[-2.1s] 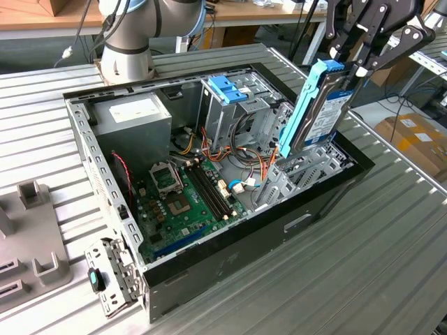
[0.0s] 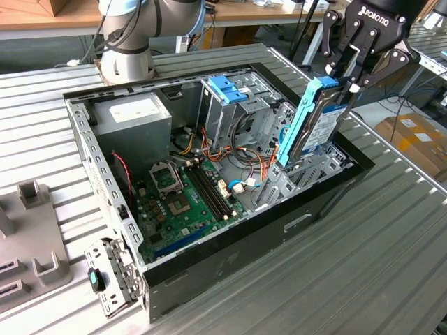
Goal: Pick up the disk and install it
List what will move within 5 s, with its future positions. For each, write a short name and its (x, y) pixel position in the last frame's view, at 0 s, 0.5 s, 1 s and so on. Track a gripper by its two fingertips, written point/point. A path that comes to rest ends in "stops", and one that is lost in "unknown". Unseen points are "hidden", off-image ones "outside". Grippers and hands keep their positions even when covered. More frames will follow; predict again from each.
hard disk in blue caddy: (315, 121) (314, 123) (314, 124) (313, 126) (313, 126) (313, 126) (312, 127) (311, 129) (310, 132) (308, 136) (306, 140)
gripper: (330, 90)/(342, 100) (330, 91)/(342, 101) (329, 93)/(341, 103) (329, 94)/(341, 103) (328, 94)/(340, 104) (328, 94)/(340, 104) (327, 95)/(339, 105) (326, 99)/(337, 108) (325, 99)/(337, 109) (323, 103)/(334, 113) (320, 109)/(331, 118)

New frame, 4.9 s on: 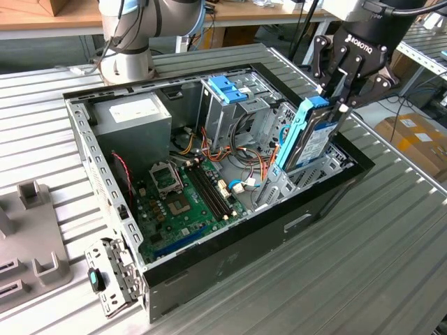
hard disk in blue caddy: (307, 139) (305, 143) (303, 146) (301, 150) (299, 154) (299, 156) (297, 159) (295, 162) (294, 165) (293, 166) (291, 170)
gripper: (320, 108)/(331, 117) (318, 113)/(328, 122) (315, 117)/(325, 127) (314, 119)/(325, 128) (311, 124)/(321, 134) (310, 125)/(320, 135) (309, 127)/(319, 136) (307, 132)/(316, 141) (304, 137)/(313, 146) stops

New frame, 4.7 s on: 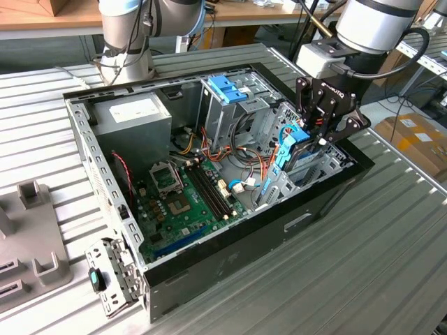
hard disk in blue caddy: (293, 167) (290, 172) (287, 178) (285, 183) stops

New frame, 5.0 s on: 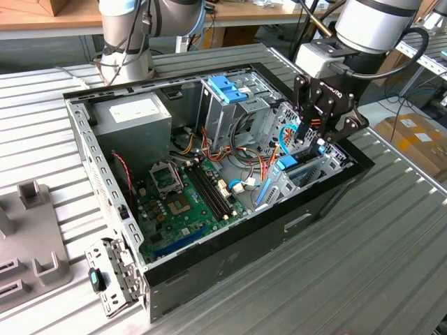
gripper: (301, 136)/(314, 148) (304, 132)/(317, 144) (305, 129)/(318, 142) (305, 129)/(318, 141) (305, 128)/(318, 141) (305, 128)/(318, 140) (305, 128)/(318, 140) (304, 127)/(317, 140) (303, 128)/(315, 140) stops

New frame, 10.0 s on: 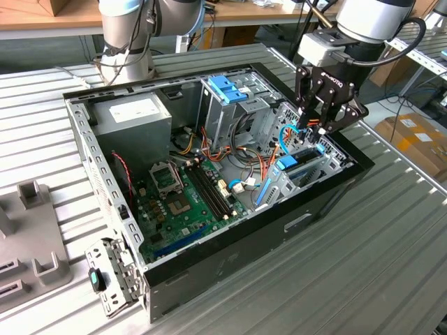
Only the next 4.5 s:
gripper: (303, 127)/(315, 138) (302, 128)/(314, 139) (301, 130)/(312, 141) (300, 130)/(312, 141) (304, 134)/(308, 138) stops

